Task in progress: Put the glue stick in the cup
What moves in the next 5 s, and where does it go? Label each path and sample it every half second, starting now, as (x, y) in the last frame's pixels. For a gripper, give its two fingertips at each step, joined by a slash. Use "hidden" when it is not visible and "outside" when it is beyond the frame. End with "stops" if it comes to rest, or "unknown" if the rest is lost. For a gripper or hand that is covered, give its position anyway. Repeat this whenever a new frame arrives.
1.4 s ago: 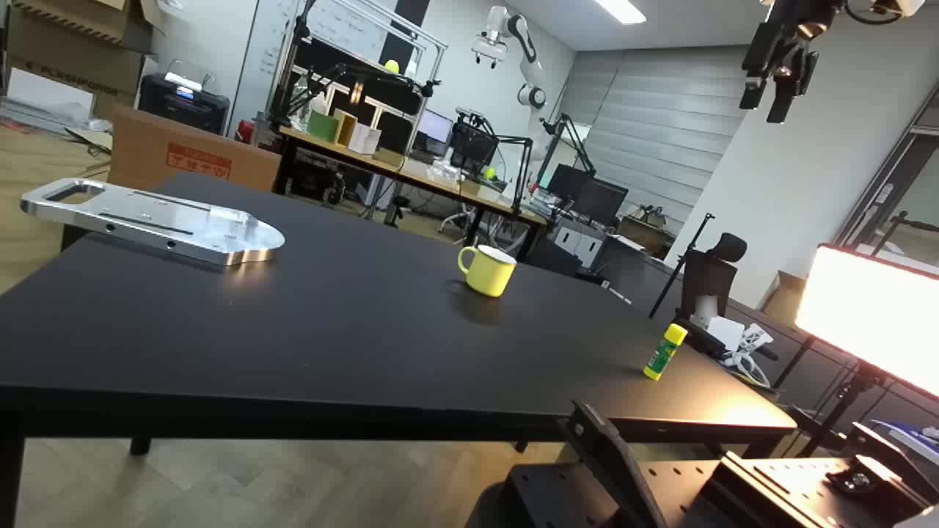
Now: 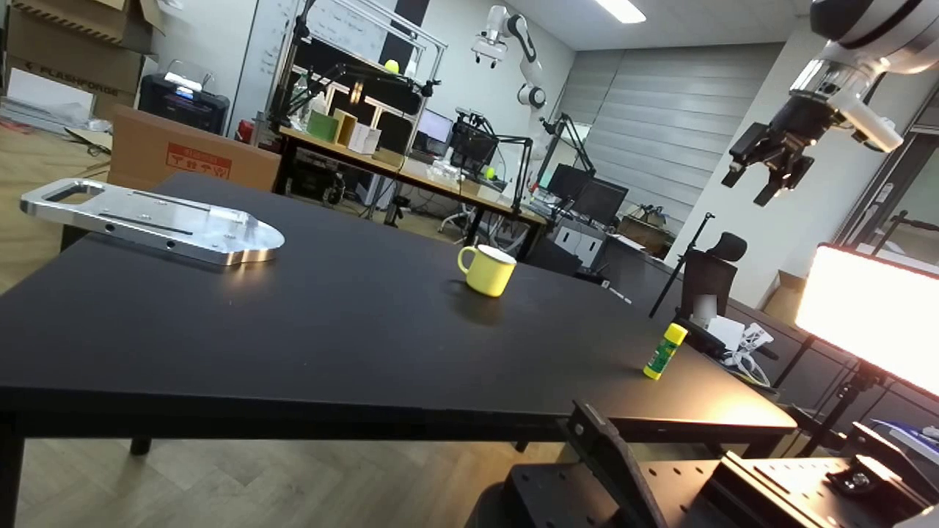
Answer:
green and yellow glue stick: (665, 352) (665, 352) (665, 352) (665, 352) (665, 352) (669, 353) (671, 286) (651, 195) (602, 146) (580, 161) (558, 175)
gripper: (758, 202)/(728, 185) (703, 270)/(671, 254) (693, 311)/(660, 296) (693, 333)/(660, 319) (699, 356)/(666, 343) (678, 356)/(662, 350) (680, 288)/(668, 283) (659, 187)/(648, 182) (609, 139)/(598, 134) (613, 142)/(603, 138) (577, 164)/(566, 160)

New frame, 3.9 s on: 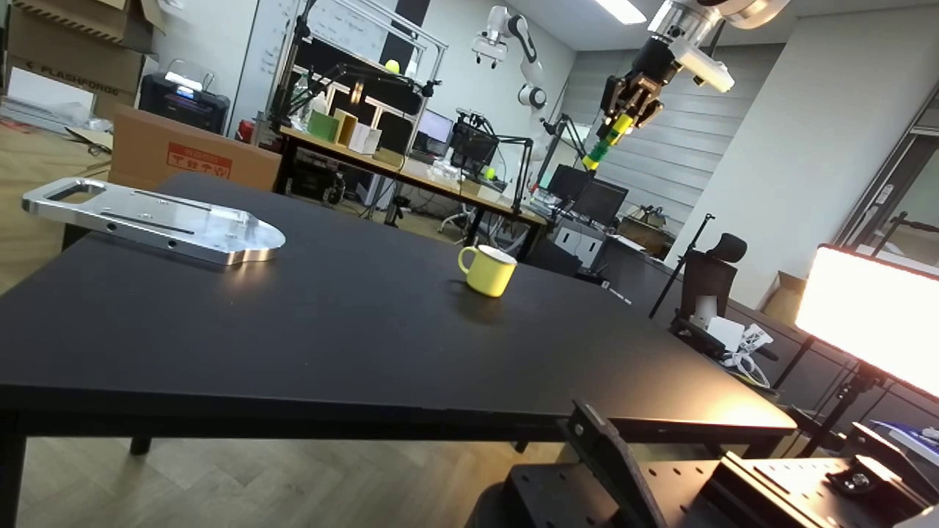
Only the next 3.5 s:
green and yellow glue stick: (607, 142) (585, 157) (563, 171) (542, 187) (530, 214) (518, 240) (507, 258) (499, 262)
gripper: (612, 141)/(601, 136) (614, 142)/(603, 137) (591, 157)/(580, 153) (545, 185)/(535, 182) (529, 213)/(518, 210) (518, 239)/(507, 236) (513, 260)/(503, 257) (520, 231)/(496, 223)

